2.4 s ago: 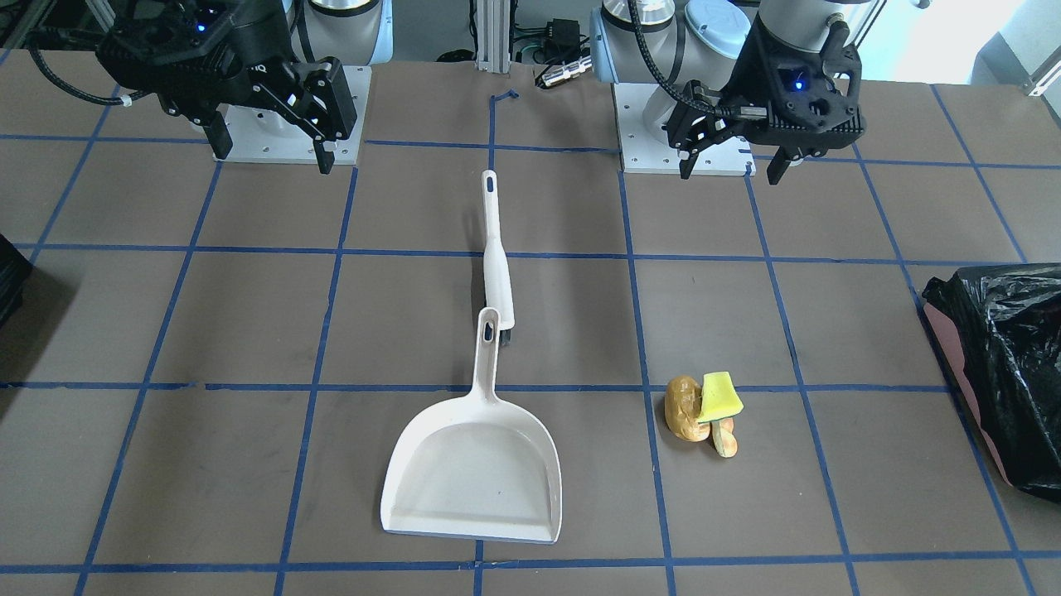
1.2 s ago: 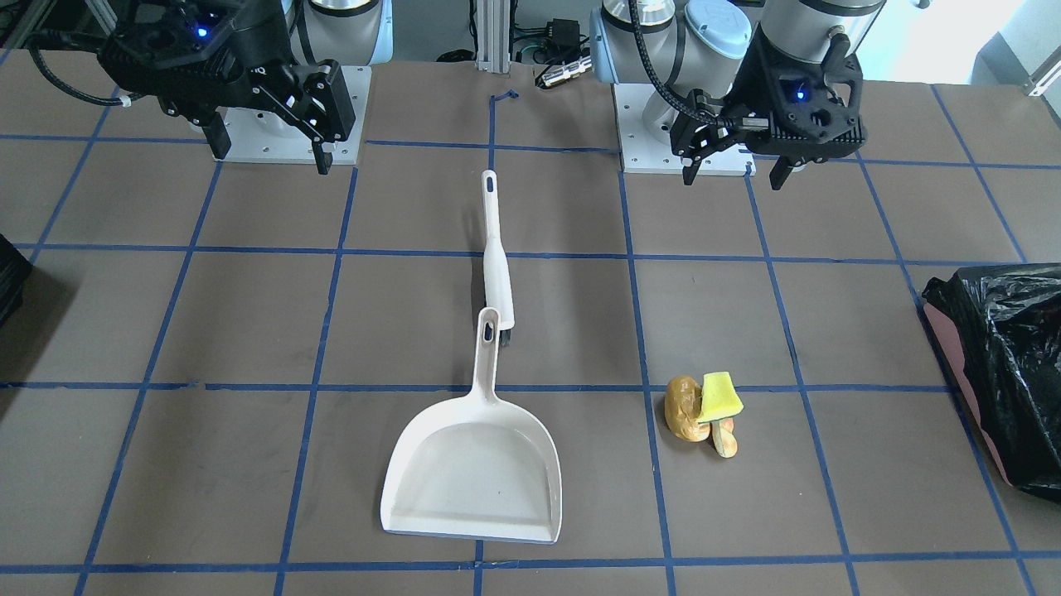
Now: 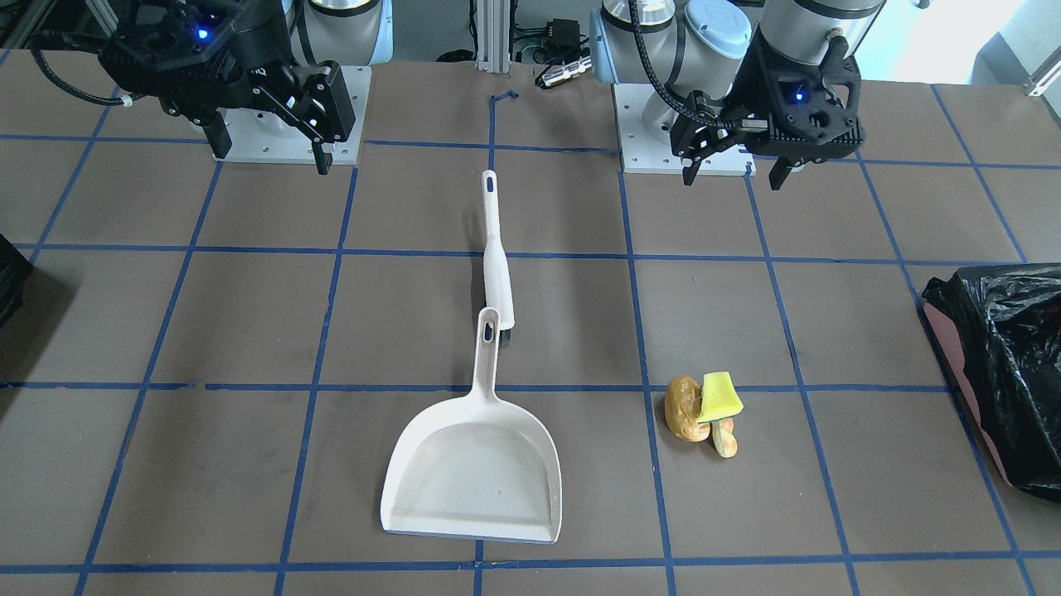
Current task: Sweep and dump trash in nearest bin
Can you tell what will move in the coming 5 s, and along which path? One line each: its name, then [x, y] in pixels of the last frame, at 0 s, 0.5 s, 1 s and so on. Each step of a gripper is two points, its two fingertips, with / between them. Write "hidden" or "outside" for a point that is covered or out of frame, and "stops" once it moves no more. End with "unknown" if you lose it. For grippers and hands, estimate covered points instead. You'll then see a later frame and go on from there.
white dustpan: [474, 459] [474, 459] [474, 459] [474, 459] [474, 459] [474, 459] [474, 459] [474, 459] [474, 459] [468, 471] [462, 483]
robot's left gripper: [767, 186]/[688, 182] [767, 187]/[689, 184] [776, 224]/[697, 223] [758, 299]/[679, 299] [716, 339]/[636, 336] [613, 346]/[538, 340] [548, 352]/[479, 342] [524, 352]/[461, 342] [509, 352]/[457, 343] [500, 347]/[461, 340] [493, 348]/[471, 344]
robot's right gripper: [322, 169]/[228, 152] [324, 170]/[231, 153] [328, 174]/[236, 158] [394, 159]/[313, 148] [485, 180]/[422, 175] [510, 217]/[455, 217] [516, 211]/[465, 212] [509, 208]/[473, 209] [506, 208]/[473, 208] [500, 206]/[473, 207] [493, 205]/[478, 205]

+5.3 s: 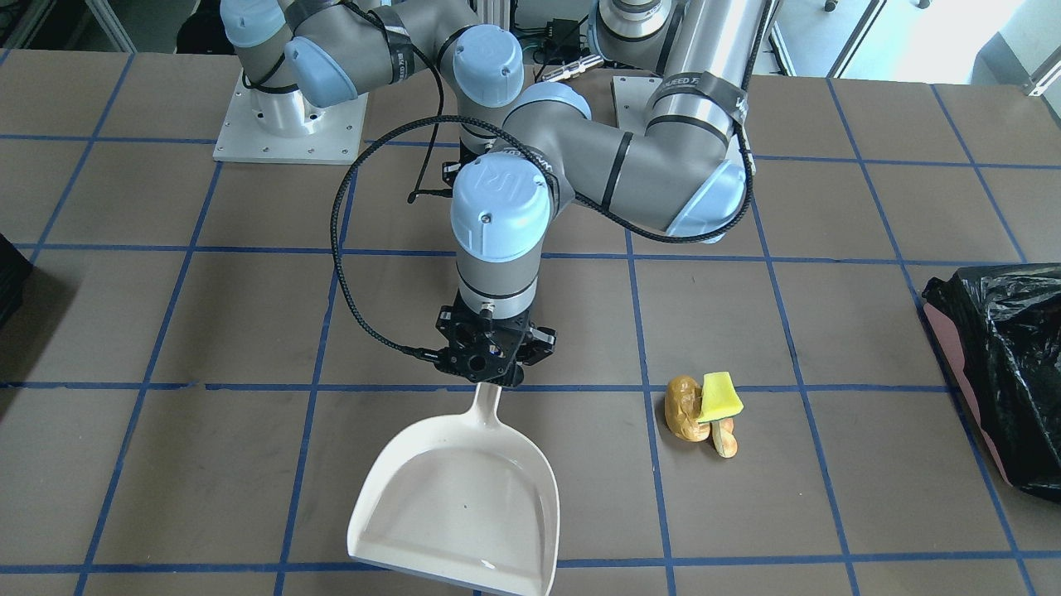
white hand brush: hidden [494, 267] [492, 267] [502, 270] [559, 283] [617, 296] [642, 310] [656, 325] [669, 339] [671, 344] [695, 357]
white dustpan: [459, 490] [635, 517] [788, 478] [877, 419] [870, 415] [864, 410] [859, 414] [854, 420] stops
brown potato: [685, 409] [685, 409] [685, 409] [685, 409] [685, 409] [685, 409] [685, 409] [685, 409] [685, 409] [685, 409] [716, 419]
yellow sponge piece: [719, 396] [719, 396] [719, 396] [719, 396] [719, 396] [719, 396] [719, 396] [719, 396] [719, 396] [719, 396] [744, 399]
small tan bread piece: [723, 432] [723, 432] [723, 432] [723, 432] [723, 432] [723, 432] [723, 432] [723, 432] [723, 432] [723, 432] [748, 432]
robot's left gripper: [509, 365]/[485, 360] [664, 397]/[636, 390] [855, 362]/[827, 350] [1003, 327]/[980, 307] [1037, 369]/[1021, 348] [997, 400]/[987, 378] [976, 424]/[969, 401] [972, 433]/[966, 411] stops
robot's right gripper: [493, 204]/[478, 204] [494, 204]/[479, 204] [498, 203]/[483, 202] [518, 199]/[502, 195] [575, 206]/[562, 200] [658, 242]/[644, 234] [700, 277]/[686, 269] [712, 288]/[698, 280] [709, 291]/[695, 284] [709, 291]/[695, 283] [722, 303]/[708, 296]

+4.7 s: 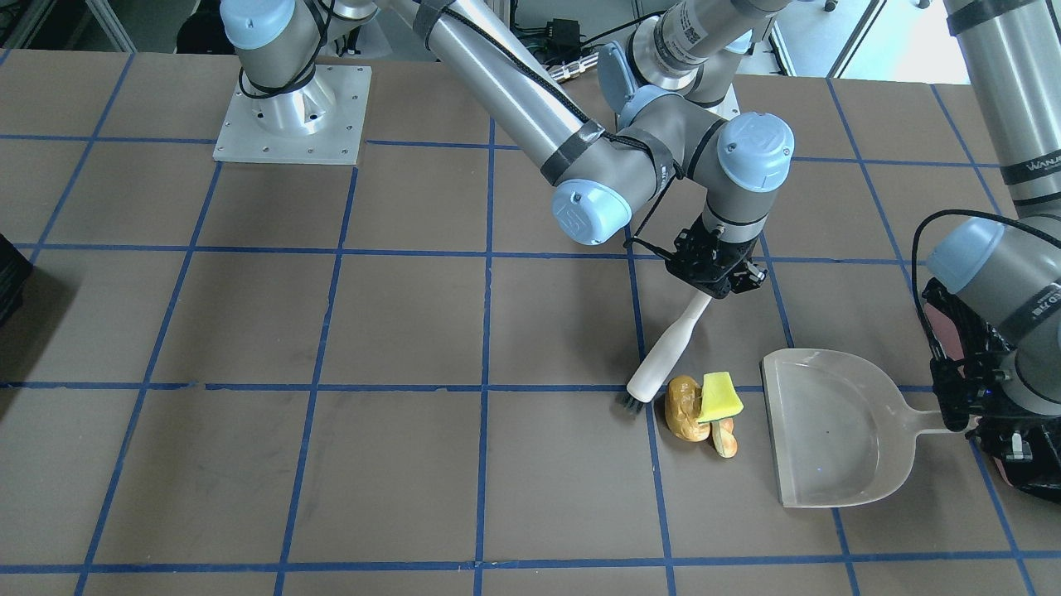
white hand brush: [671, 346] [712, 364] [752, 382] [792, 400] [777, 395] [697, 367] [600, 338] [508, 310] [490, 297] stops
white dustpan: [849, 427] [849, 427] [849, 427] [849, 427] [849, 427] [832, 427] [865, 411] [920, 387] [1034, 342] [1051, 311] [1059, 292]
brown potato: [685, 409] [738, 426] [791, 444] [845, 461] [846, 459] [832, 460] [875, 443] [944, 416] [1058, 363] hidden hidden
yellow sponge piece: [719, 396] [762, 401] [804, 407] [847, 412] [856, 415] [843, 413] [878, 392] [936, 362] [1053, 311] hidden hidden
small tan bread piece: [723, 432] [766, 433] [809, 433] [852, 434] [835, 422] [821, 419] [853, 400] [906, 374] [1032, 329] hidden hidden
robot's left gripper: [971, 434]/[965, 411] [971, 434]/[965, 411] [971, 434]/[965, 411] [971, 434]/[964, 411] [968, 434]/[962, 412] [955, 436]/[949, 414] [956, 426]/[948, 403] [1041, 372]/[1027, 350] outside outside outside
robot's right gripper: [712, 295]/[699, 287] [732, 309]/[717, 302] [750, 318]/[734, 316] [762, 320]/[746, 324] [747, 313]/[731, 317] [692, 285]/[676, 287] [581, 252]/[564, 253] [510, 231]/[494, 231] [496, 221]/[481, 220] stops

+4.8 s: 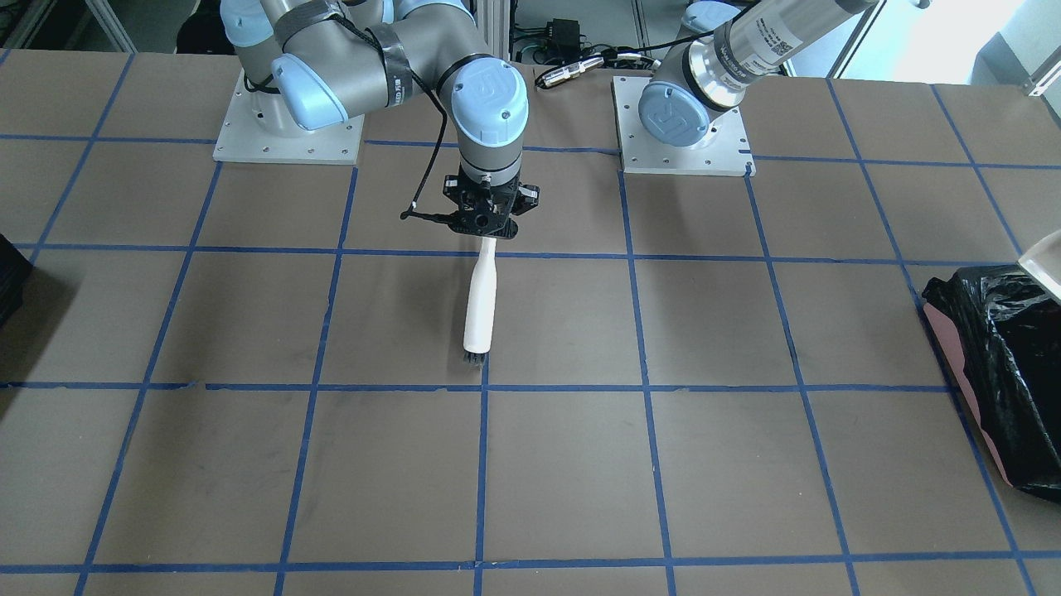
white dustpan: [1059, 290] [1059, 297] [1059, 303] hidden hidden hidden hidden [824, 495] [656, 481] [508, 468] [490, 460]
yellow sponge piece: hidden hidden [1058, 333] [1054, 365] [1048, 421] stops
small tan bread piece: hidden hidden [1026, 368] [1023, 358] [1018, 341] hidden hidden hidden hidden [1018, 341] [1018, 341]
robot's left gripper: outside outside outside outside outside outside outside [898, 397]/[867, 381] [669, 373]/[643, 362] [558, 344]/[534, 337] [518, 337]/[496, 331]
robot's right gripper: [497, 218]/[482, 216] [498, 221]/[483, 219] [498, 223]/[483, 221] [502, 232]/[485, 230] [513, 236]/[478, 231] [525, 241]/[481, 240] [506, 225]/[436, 229] [363, 199]/[281, 202] [261, 162]/[170, 157] [254, 160]/[163, 153] [261, 170]/[175, 157]

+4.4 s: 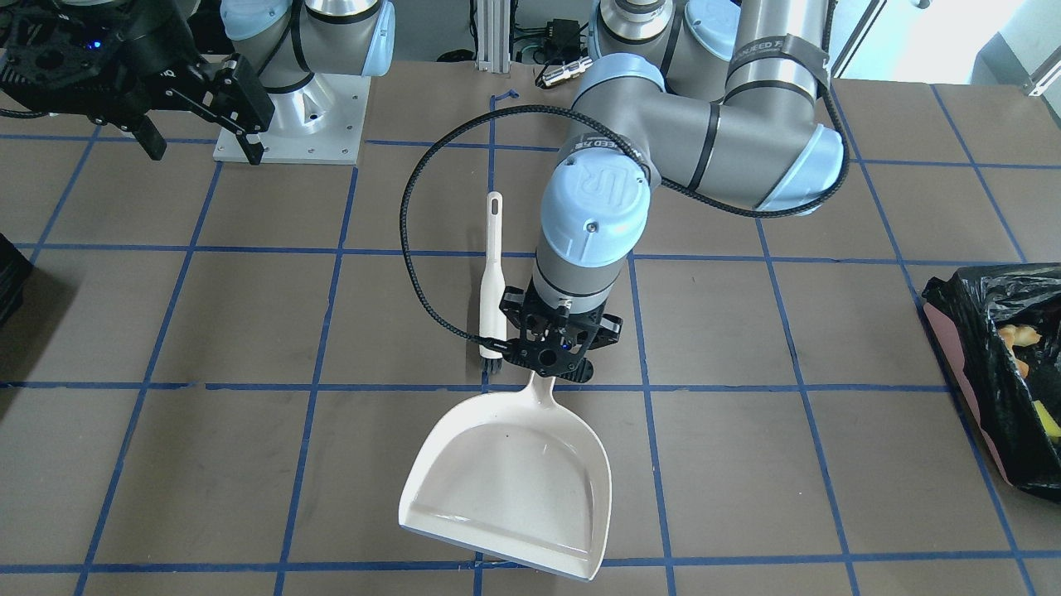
white dustpan: [511, 469] [493, 461] [475, 454] stops
robot's left gripper: [567, 346]/[543, 339] [522, 337]/[499, 331] [509, 334]/[487, 329] [509, 336]/[487, 331] [508, 335]/[487, 332] [507, 336]/[485, 333] [506, 336]/[481, 333] [535, 335]/[470, 333] [652, 342]/[577, 336] [773, 252]/[688, 241] [827, 207]/[743, 209]
robot's right gripper: [254, 158]/[163, 152] [256, 169]/[169, 156] [294, 184]/[209, 177] [289, 195]/[206, 185] [288, 195]/[202, 187] [289, 193]/[203, 185] [290, 193]/[204, 185] [291, 193]/[205, 184] [290, 191]/[205, 183] [288, 187]/[201, 179] [286, 180]/[198, 172]

